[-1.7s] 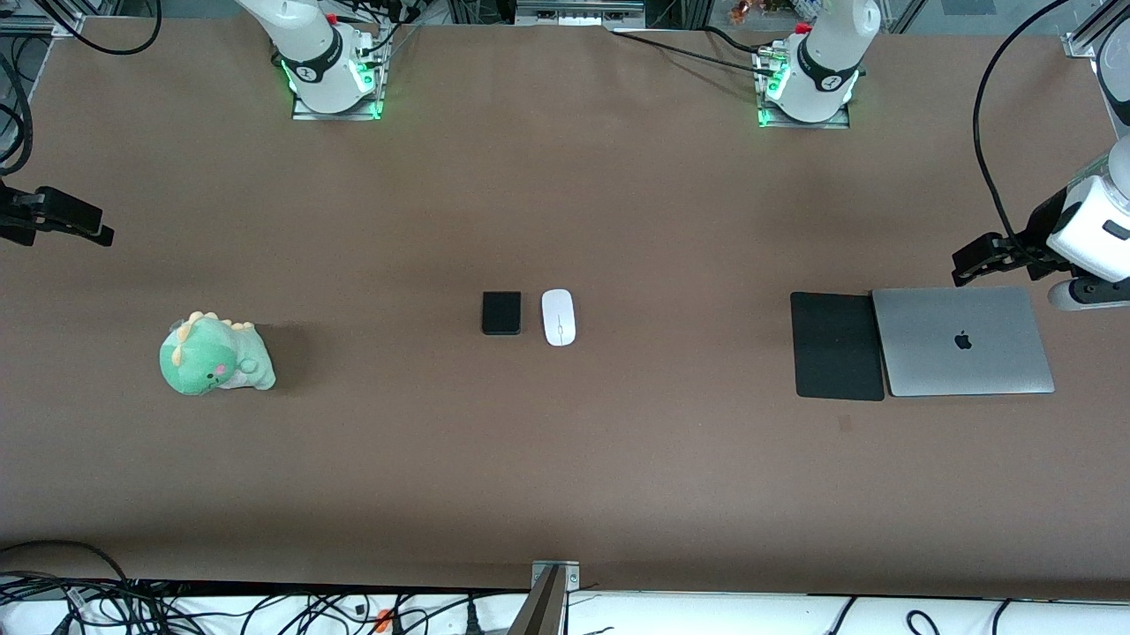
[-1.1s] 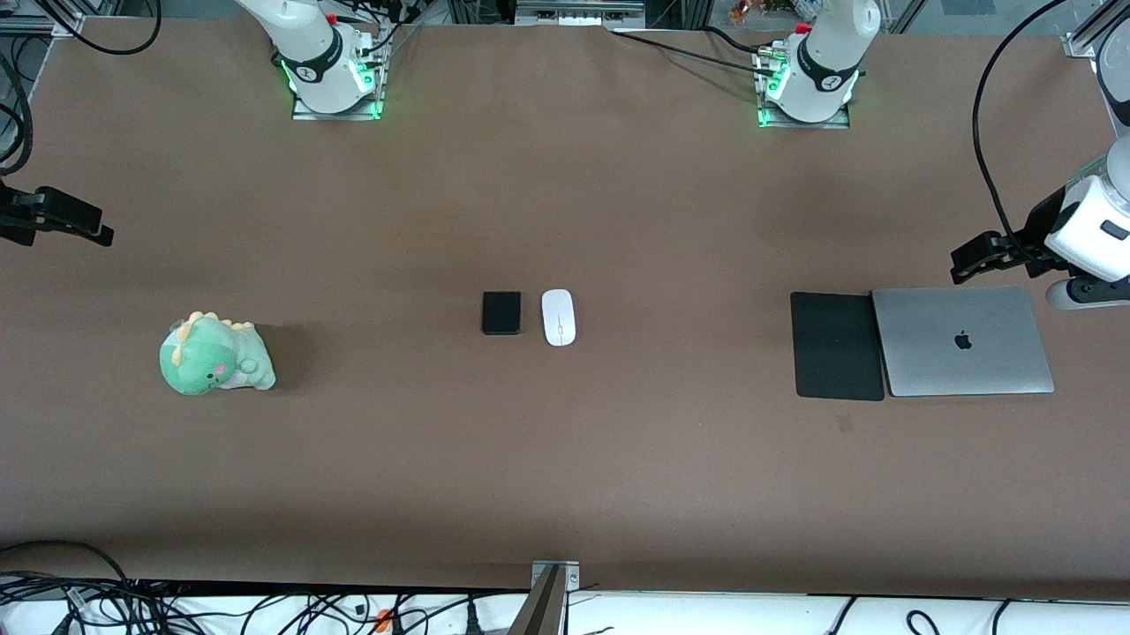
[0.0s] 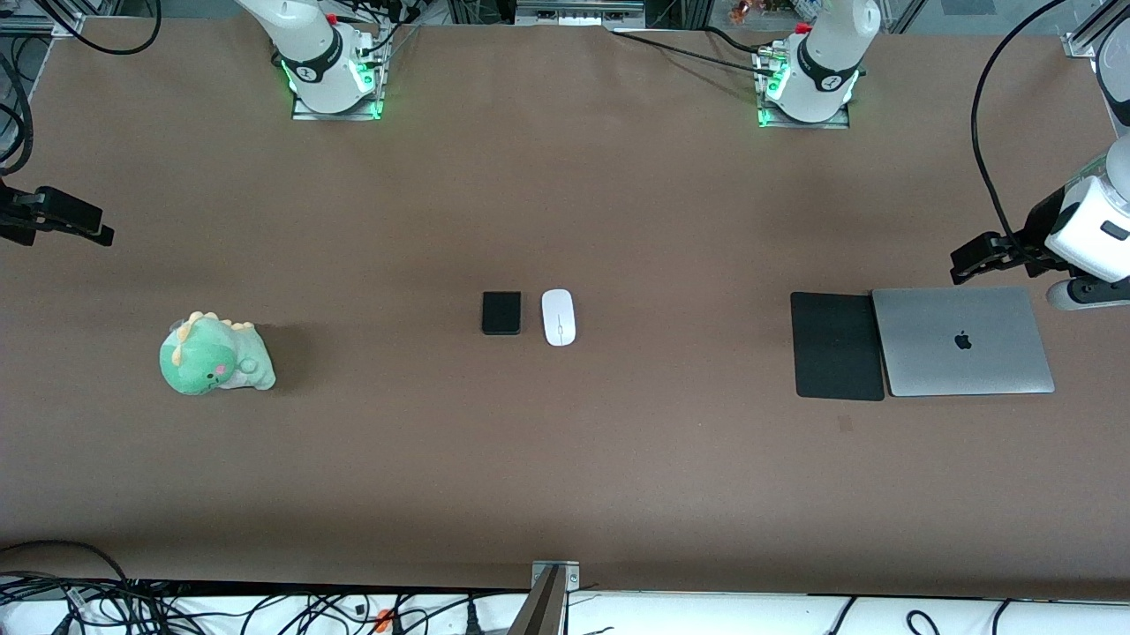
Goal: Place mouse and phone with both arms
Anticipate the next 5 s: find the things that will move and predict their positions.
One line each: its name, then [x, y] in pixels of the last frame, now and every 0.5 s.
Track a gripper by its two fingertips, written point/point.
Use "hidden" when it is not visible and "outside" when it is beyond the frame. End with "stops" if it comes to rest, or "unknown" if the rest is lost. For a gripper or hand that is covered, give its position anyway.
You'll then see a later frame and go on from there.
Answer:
robot's left gripper: [957, 277]/[1026, 270] [957, 277]/[1026, 270] [957, 277]/[1026, 270] [957, 277]/[1026, 270] [955, 277]/[1024, 270] [949, 277]/[1017, 270] [927, 280]/[990, 274] [813, 303]/[869, 294] [643, 305]/[696, 295] [565, 317]/[613, 307] [546, 310]/[591, 299]

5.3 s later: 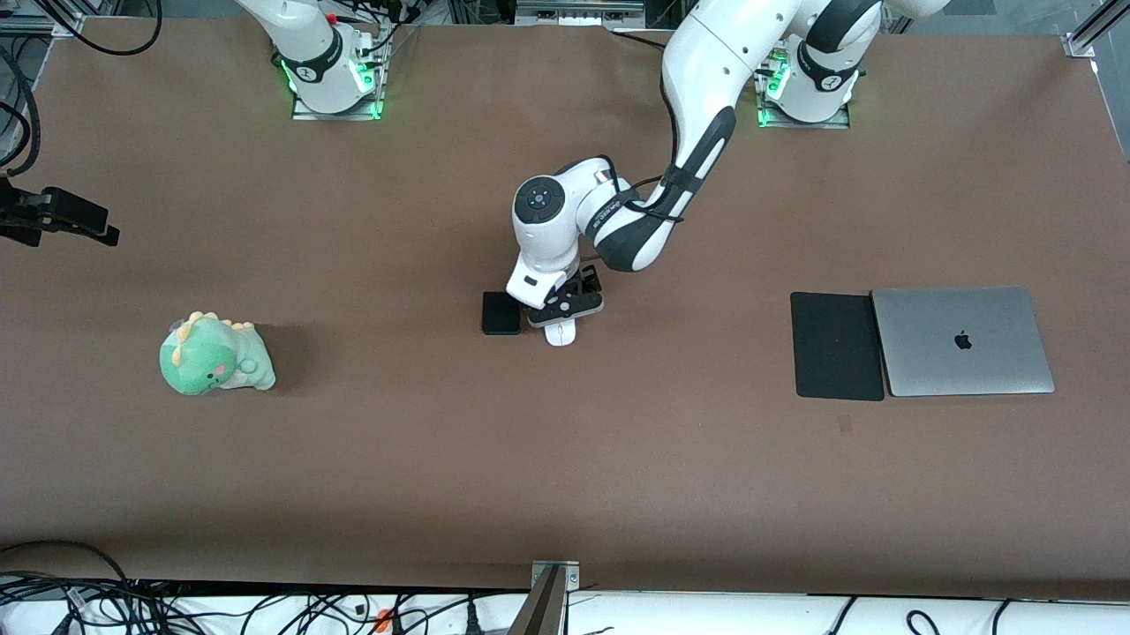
white computer mouse: [558, 317] [558, 317] [566, 318] [576, 330] hidden [846, 401] [851, 364] [841, 349] stops
robot's left gripper: [538, 309]/[582, 297] [539, 313]/[582, 301] [547, 313]/[575, 305] [568, 336]/[596, 325] [683, 383]/[714, 370] [828, 391]/[863, 382] [831, 350]/[863, 348] [826, 335]/[857, 335] [821, 338]/[859, 338] [854, 352]/[907, 350] [921, 325]/[983, 322]
robot's right gripper: [41, 239]/[113, 239] [43, 238]/[115, 238] [41, 231]/[114, 229] [46, 224]/[119, 222] [92, 226]/[163, 222] [239, 241]/[308, 235] [384, 274]/[446, 275] [446, 315]/[497, 321] [473, 314]/[519, 322] stops

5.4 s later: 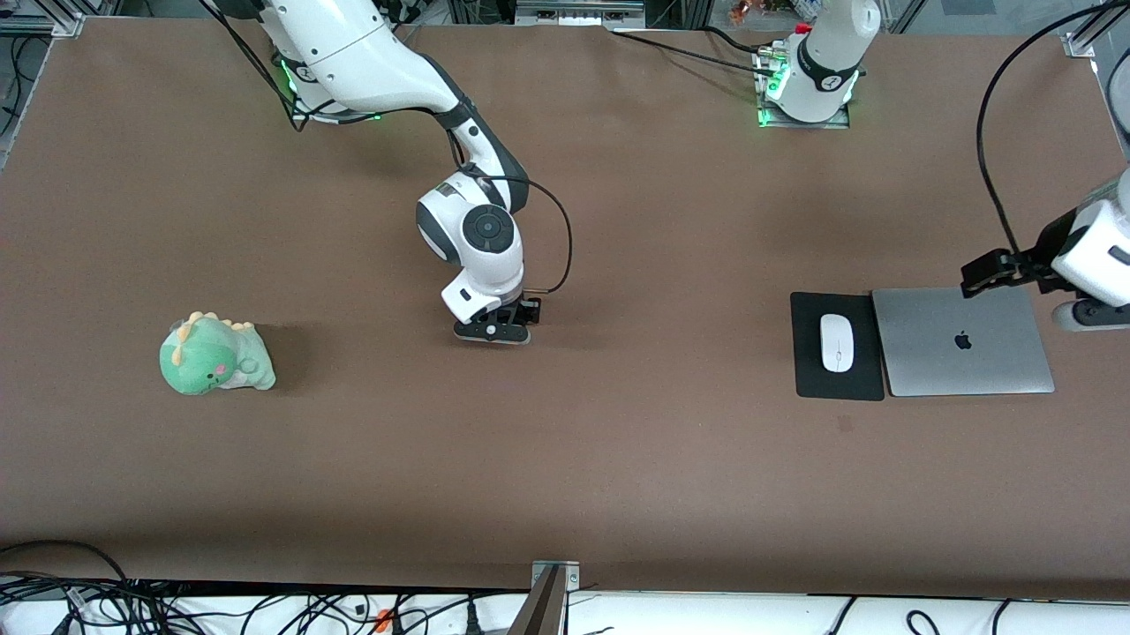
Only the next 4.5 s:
small black phone: [501, 312] [485, 322] [407, 351] [339, 360] [322, 357] stops
robot's right gripper: [484, 321]/[520, 325] [472, 326]/[510, 327] [380, 351]/[422, 349] [309, 370]/[349, 370] [300, 364]/[337, 365] [291, 364]/[338, 364] [269, 360]/[319, 361] [189, 325]/[245, 323] [81, 252]/[148, 252] [50, 248]/[122, 249]

